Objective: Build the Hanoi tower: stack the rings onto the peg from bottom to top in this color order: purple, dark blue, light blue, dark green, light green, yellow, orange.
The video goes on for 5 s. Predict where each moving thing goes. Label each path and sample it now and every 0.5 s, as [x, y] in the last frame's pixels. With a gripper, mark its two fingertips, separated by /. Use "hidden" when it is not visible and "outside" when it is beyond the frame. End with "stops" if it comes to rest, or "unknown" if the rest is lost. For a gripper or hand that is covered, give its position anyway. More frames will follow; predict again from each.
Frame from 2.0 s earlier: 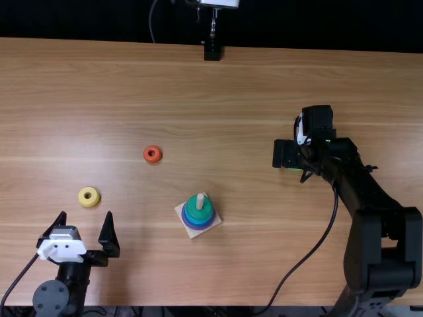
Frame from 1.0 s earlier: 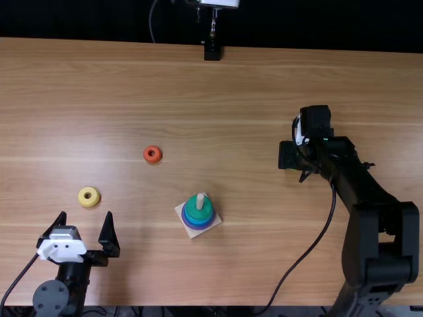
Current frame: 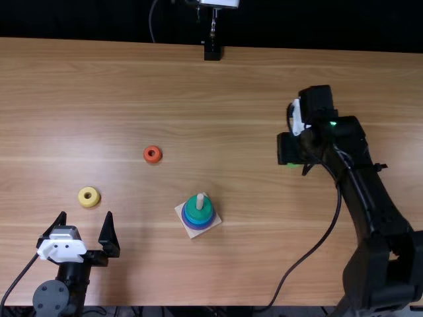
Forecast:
light green ring: [294, 155] hidden hidden hidden hidden hidden hidden hidden hidden [199, 206] [199, 206]
robot's right gripper: [277, 152]/[299, 150] [236, 165]/[258, 155] [198, 186]/[219, 171] [185, 196]/[206, 181] [184, 195]/[206, 180] [182, 196]/[204, 180] [182, 196]/[203, 181] [183, 198]/[204, 183] [181, 201]/[205, 184] [155, 174]/[188, 151] [249, 129]/[295, 116]

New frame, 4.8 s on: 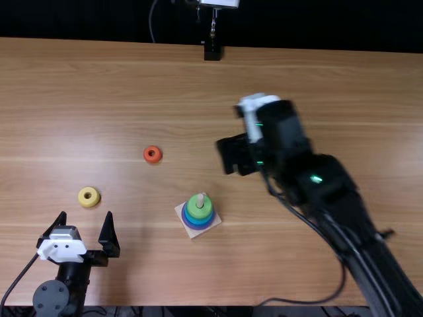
robot's left gripper: [67, 212]/[110, 212] [67, 212]/[110, 212] [67, 212]/[110, 212] [67, 212]/[110, 212] [67, 212]/[110, 212] [67, 212]/[110, 212] [67, 212]/[110, 212] [61, 211]/[106, 211] [44, 200]/[98, 206] [40, 184]/[95, 190] [31, 165]/[87, 170]
robot's right gripper: [213, 144]/[253, 129] [299, 150]/[349, 141] [309, 207]/[357, 201] [311, 216]/[357, 214] [318, 215]/[365, 215] stops

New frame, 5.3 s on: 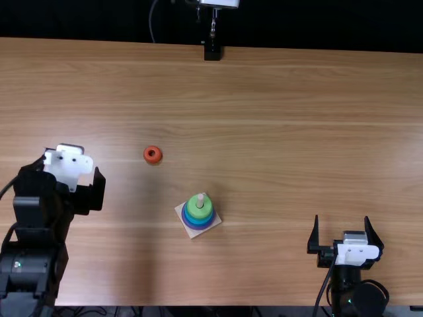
robot's left gripper: [45, 161]/[95, 168] [43, 192]/[88, 192] [54, 200]/[96, 199] [65, 189]/[106, 190] [68, 189]/[107, 190] [69, 192]/[108, 193] [74, 193]/[105, 193] [80, 191]/[101, 191] [94, 173]/[116, 176] [140, 172]/[163, 178] [168, 183]/[191, 190]

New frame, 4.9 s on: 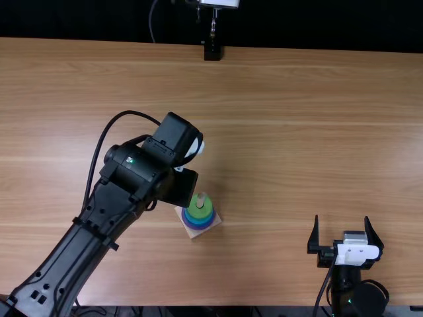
robot's left gripper: [165, 183]/[188, 189] [181, 184]/[204, 191] [188, 187]/[211, 194] [191, 188]/[214, 195] [185, 194]/[218, 201] [173, 161]/[212, 163] [151, 120]/[191, 118] [127, 120]/[165, 140] [129, 129]/[166, 146] [127, 137]/[163, 151] [128, 145]/[162, 159]

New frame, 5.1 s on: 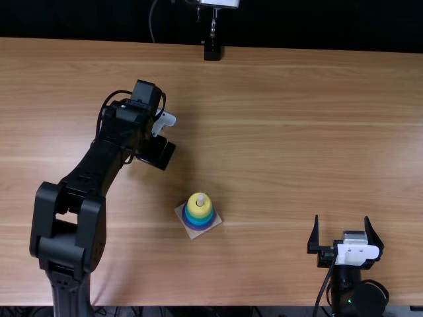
robot's left gripper: [128, 145]/[162, 159] [129, 148]/[163, 161] [130, 145]/[164, 159] [134, 143]/[159, 153] [131, 155]/[148, 160] [127, 153]/[150, 160] [123, 149]/[154, 158] [122, 147]/[156, 156] [132, 149]/[148, 153] [133, 145]/[151, 151] [144, 155]/[164, 161]

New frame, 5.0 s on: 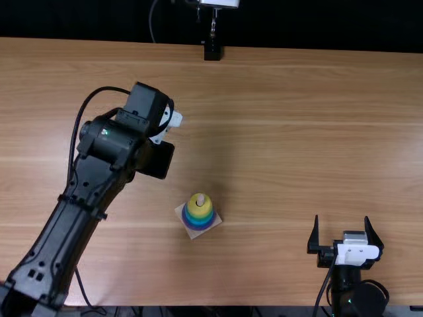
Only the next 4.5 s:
robot's left gripper: [144, 155]/[164, 161] [166, 182]/[188, 188] [183, 193]/[204, 200] [188, 193]/[209, 200] [189, 194]/[210, 201] [190, 195]/[211, 202] [186, 183]/[221, 194] [113, 108]/[159, 107] [65, 198]/[108, 193] [70, 210]/[115, 214]

